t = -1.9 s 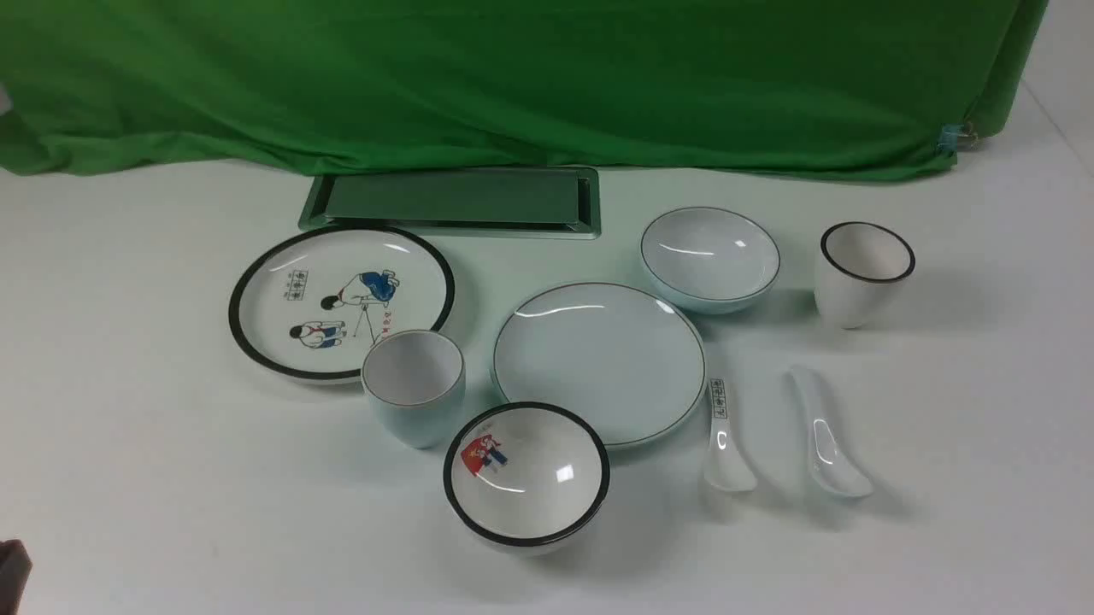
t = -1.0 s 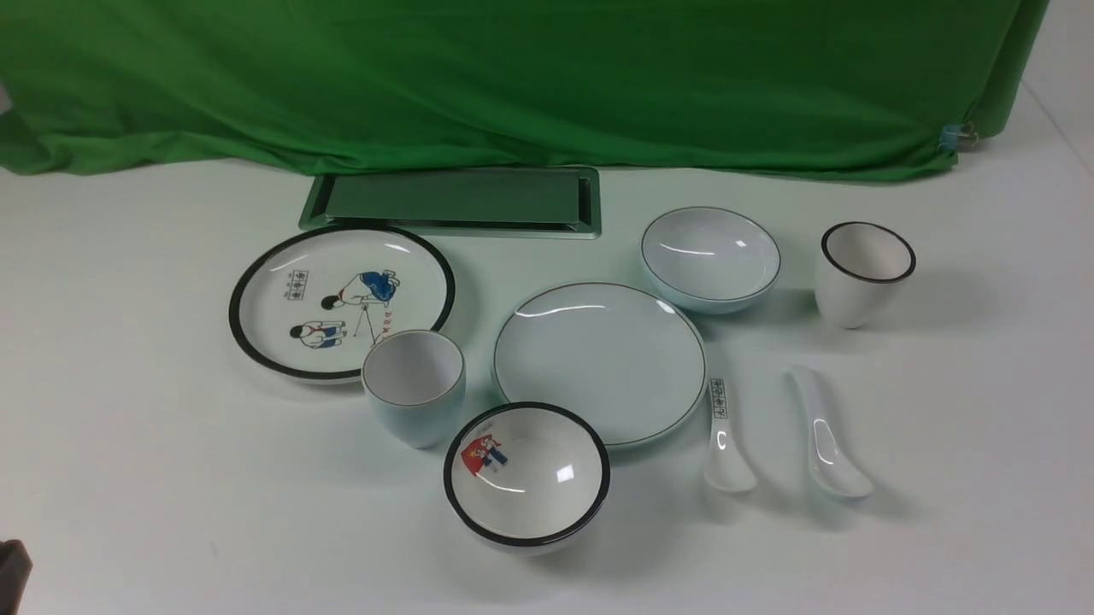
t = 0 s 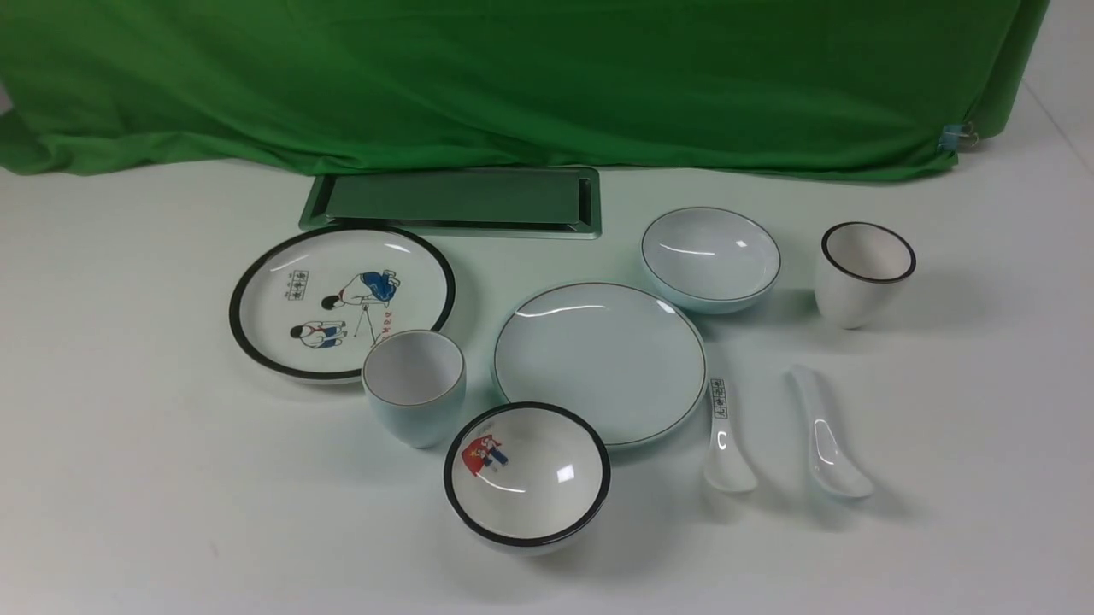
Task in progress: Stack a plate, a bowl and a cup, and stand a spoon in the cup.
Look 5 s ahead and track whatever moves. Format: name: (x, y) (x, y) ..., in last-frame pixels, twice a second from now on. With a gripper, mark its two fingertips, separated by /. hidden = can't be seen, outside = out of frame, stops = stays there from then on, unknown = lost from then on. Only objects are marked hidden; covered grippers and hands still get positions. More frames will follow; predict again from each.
pale blue bowl: (709, 260) (709, 260) (709, 260) (709, 260) (709, 260) (708, 260) (703, 239) (679, 192) (583, 330) (583, 350) (590, 350)
robot's left gripper: outside outside (145, 388)/(145, 388) (333, 389)/(334, 389) (366, 330)/(367, 330) (381, 292)/(381, 292) (375, 274)/(376, 274) (343, 288)/(343, 289) (333, 278)/(333, 278) (331, 277)/(332, 278) (304, 309)/(366, 340)
robot's right gripper: outside outside outside (873, 320)/(874, 320) (764, 206)/(786, 196) (733, 228)/(770, 214) (742, 242)/(752, 238) (734, 104)/(742, 101) (626, 297)/(633, 294) (629, 313)/(636, 309) (642, 268)/(682, 242)

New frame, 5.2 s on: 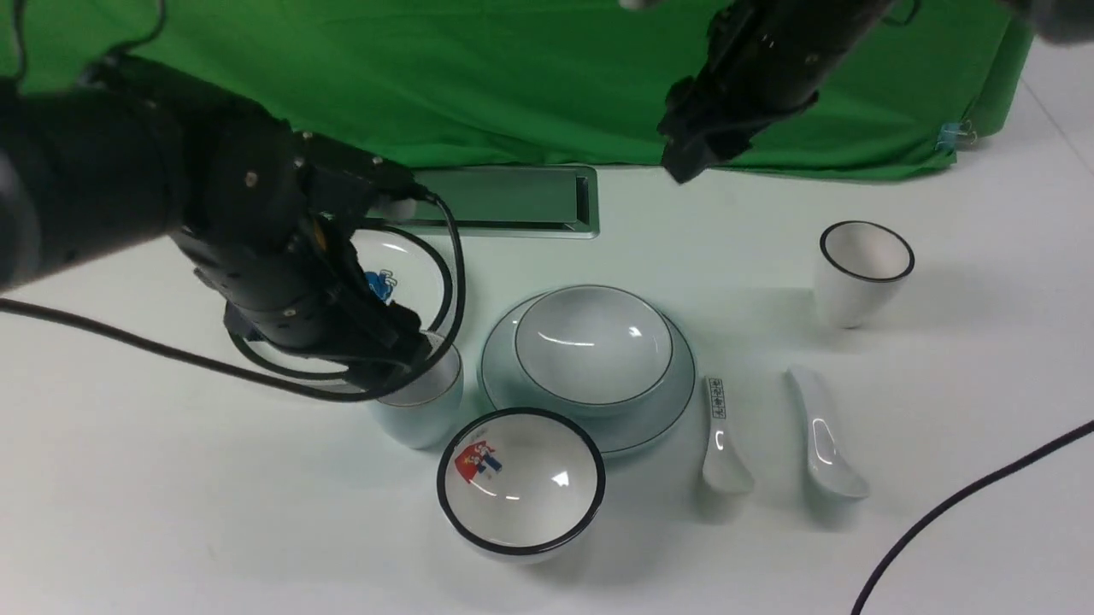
pale blue cup: (412, 388) (421, 389) (529, 288) (599, 336) stops
plain pale blue spoon: (827, 436) (827, 436) (827, 436) (827, 436) (827, 436) (827, 436) (831, 373) (727, 274) (585, 207) (585, 257) (586, 285)
robot's left gripper: (325, 345)/(394, 378) (386, 358)/(389, 360) (534, 248)/(536, 250) (575, 302)/(580, 305) (488, 118)/(551, 158) (319, 165)/(348, 184) (313, 274)/(325, 282) (327, 226)/(341, 235) (326, 226)/(340, 234) (325, 225)/(340, 234) (210, 246)/(227, 255)
robot's right gripper: (675, 165)/(717, 136) (735, 108)/(779, 76) (841, 78)/(895, 40) (889, 263)/(937, 222) (865, 321)/(920, 290) (789, 379)/(842, 362) (788, 394)/(805, 389) (667, 88)/(689, 82) (549, 161)/(569, 152) (546, 200)/(572, 189) (592, 68)/(601, 63)

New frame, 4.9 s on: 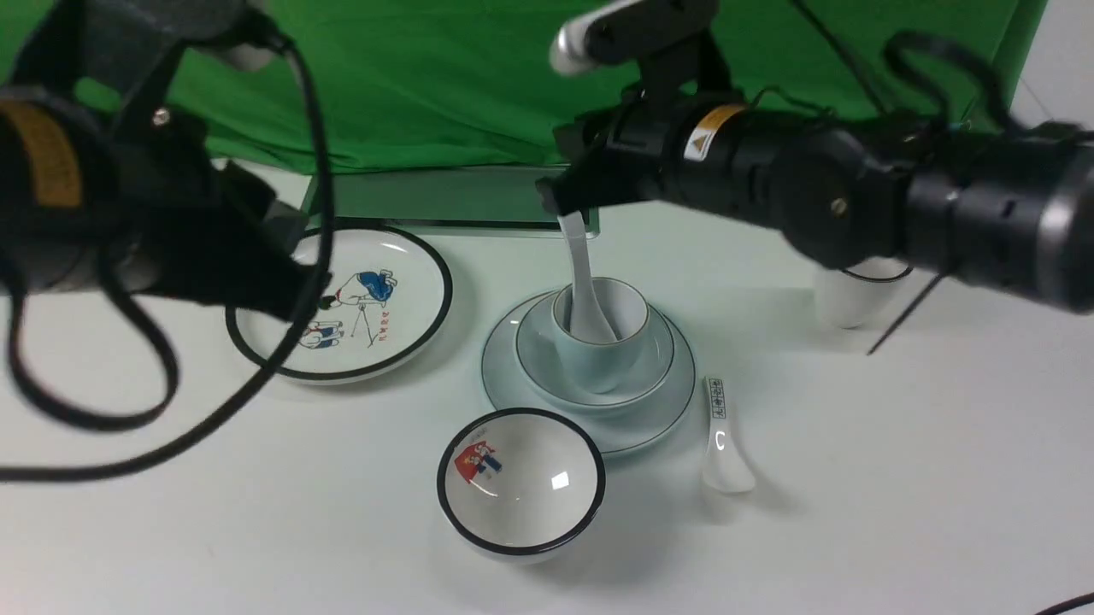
robot's left gripper: (266, 218)/(282, 227) (10, 418)/(30, 427) outside outside outside outside outside outside (13, 435)/(41, 447) (8, 471)/(8, 471) (39, 558)/(39, 558)
robot's right gripper: (565, 130)/(585, 120) outside outside (1092, 69)/outside outside outside outside outside outside stops

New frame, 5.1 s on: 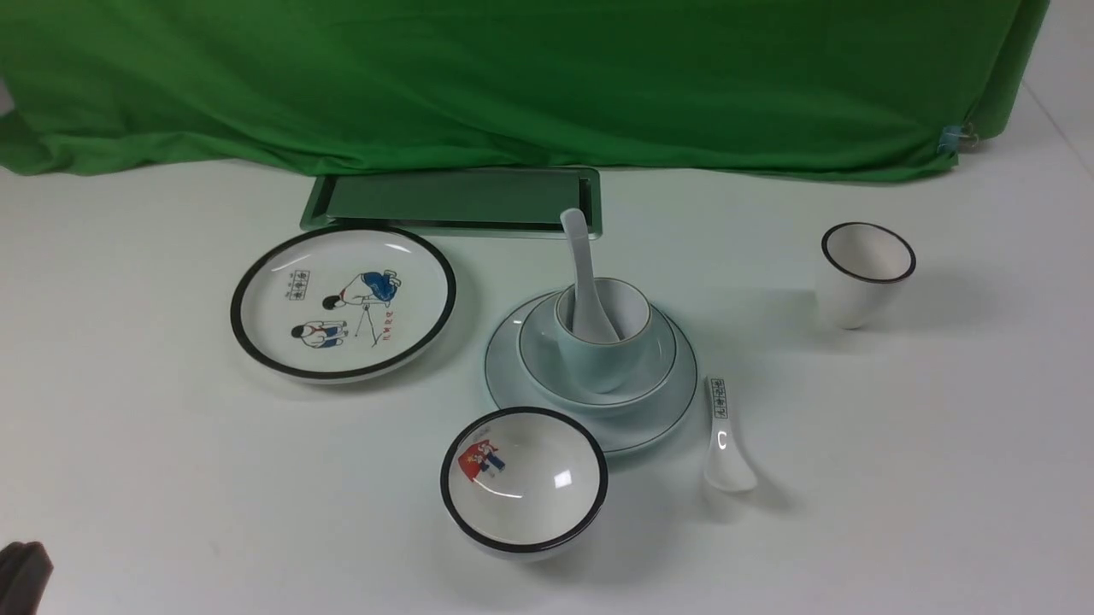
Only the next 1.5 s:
robot's left gripper: (32, 558)/(32, 558) (17, 557)/(17, 557) outside outside

